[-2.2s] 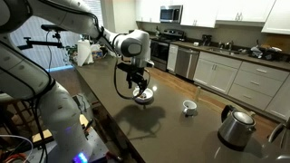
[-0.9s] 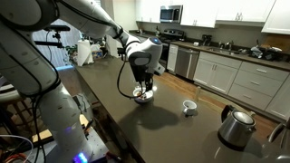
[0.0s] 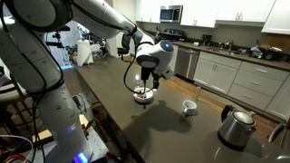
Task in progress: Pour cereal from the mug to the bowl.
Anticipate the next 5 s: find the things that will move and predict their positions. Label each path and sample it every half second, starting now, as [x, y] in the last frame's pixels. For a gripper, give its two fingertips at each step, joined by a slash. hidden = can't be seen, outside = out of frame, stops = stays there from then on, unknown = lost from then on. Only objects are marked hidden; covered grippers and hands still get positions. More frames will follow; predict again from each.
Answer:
gripper: [154, 88]/[154, 78] [165, 87]/[169, 77] [174, 96]/[182, 87] [172, 93]/[181, 85] [168, 97]/[179, 91] [170, 97]/[182, 95] [176, 97]/[189, 97] [178, 103]/[191, 105] [177, 102]/[190, 104] [181, 100]/[193, 103] [182, 105]/[195, 110]

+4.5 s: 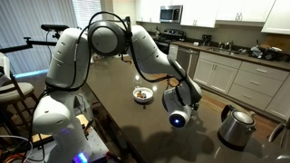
white mug: hidden hidden hidden hidden hidden hidden [177, 105] [173, 101] [167, 97] [162, 96] [158, 92]
gripper: [181, 100]/[193, 103] [182, 106]/[195, 110] [184, 109]/[193, 113] [186, 110]/[190, 112] [187, 111]/[189, 112] [186, 112]/[188, 113] [177, 111]/[179, 112] [167, 105]/[169, 105] [165, 97]/[167, 97] [158, 99]/[160, 98] [155, 95]/[157, 94]

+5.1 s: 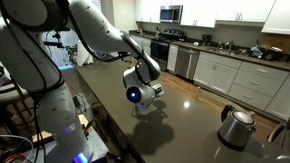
white mug: [157, 91] [154, 87] hidden hidden hidden hidden [145, 74] [147, 75] stops
gripper: [155, 93]/[157, 92] [152, 89]/[154, 88] [147, 86]/[148, 85] [143, 79]/[145, 78] [144, 79]/[145, 78] [145, 79]/[146, 78] [145, 77]/[146, 76] [148, 78]/[148, 76] stops

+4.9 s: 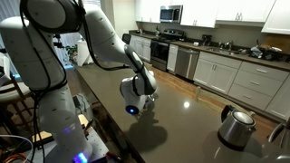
white mug: [148, 77] [149, 77] [151, 79] [150, 81] [150, 81] [150, 79] [150, 83] [150, 86] [149, 83] [149, 80] [149, 80]
gripper: [148, 80]/[148, 78] [148, 81]/[148, 79] [152, 82]/[152, 80] [151, 85]/[151, 83] [151, 84]/[150, 82] [151, 83]/[150, 81] [151, 85]/[150, 84] [151, 90]/[150, 88] [150, 87]/[149, 85] [149, 83]/[149, 82] [149, 83]/[149, 82]

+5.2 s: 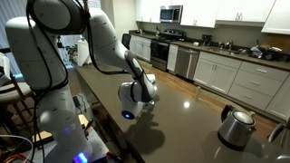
white mug: [149, 80] [149, 82] [149, 84] [149, 84] [149, 85] [152, 88] [159, 87] [166, 87] [171, 91] [172, 93] [175, 95]
gripper: [149, 83]/[149, 82] [149, 86]/[149, 85] [149, 87]/[149, 85] [149, 87]/[149, 85] [149, 89]/[149, 87] [151, 92]/[152, 90] [157, 90]/[158, 88] [164, 90]/[166, 89] [168, 93]/[170, 93] [169, 96]/[171, 95] [172, 98]/[174, 98]

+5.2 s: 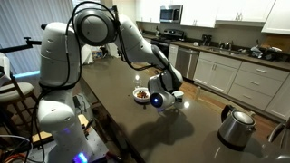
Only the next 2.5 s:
white mug: [177, 96] [182, 100] [187, 103] [190, 104] [192, 105] [192, 105]
gripper: [174, 99]/[176, 99] [180, 103]/[182, 103] [183, 105]/[185, 105] [186, 106]/[188, 106] [187, 106]/[191, 106] [186, 105]/[196, 104]

